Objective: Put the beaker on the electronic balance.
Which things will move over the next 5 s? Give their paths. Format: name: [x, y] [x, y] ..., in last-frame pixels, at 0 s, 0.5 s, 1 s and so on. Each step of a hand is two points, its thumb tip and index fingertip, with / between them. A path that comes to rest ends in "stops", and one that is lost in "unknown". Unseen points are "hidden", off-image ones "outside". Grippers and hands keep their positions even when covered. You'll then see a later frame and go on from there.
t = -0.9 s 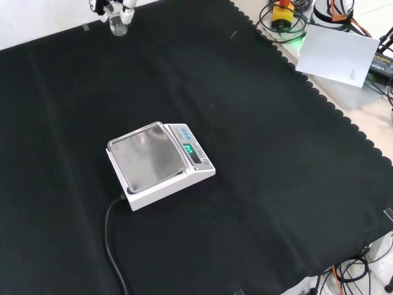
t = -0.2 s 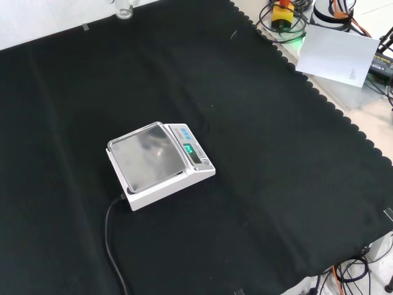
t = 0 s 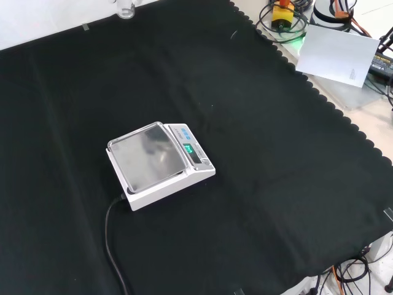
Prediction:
clear glass beaker: [125, 2] [128, 14] [137, 47] [145, 73] [153, 99] [161, 125] [159, 130] [156, 134] [156, 137] [155, 140] [155, 143]
white five-fingered robot hand: outside [143, 14]/[117, 14] [152, 46]/[127, 50] [160, 70]/[135, 77] [168, 95]/[144, 104] [176, 119]/[153, 131] [173, 124]/[151, 136] [171, 129]/[148, 141] [170, 133]/[148, 145] [169, 136]/[147, 149] [168, 140]/[146, 153]

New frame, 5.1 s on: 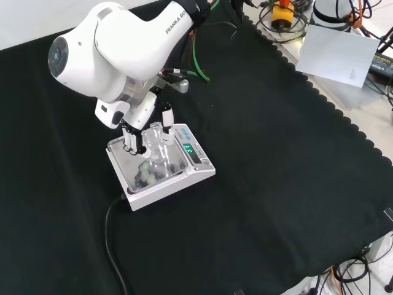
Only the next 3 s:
white five-fingered robot hand: [168, 141]/[146, 154] [171, 137]/[146, 152] [174, 135]/[143, 154] [179, 136]/[134, 158] [168, 127]/[120, 147] [161, 106]/[133, 116] [162, 90]/[152, 94]

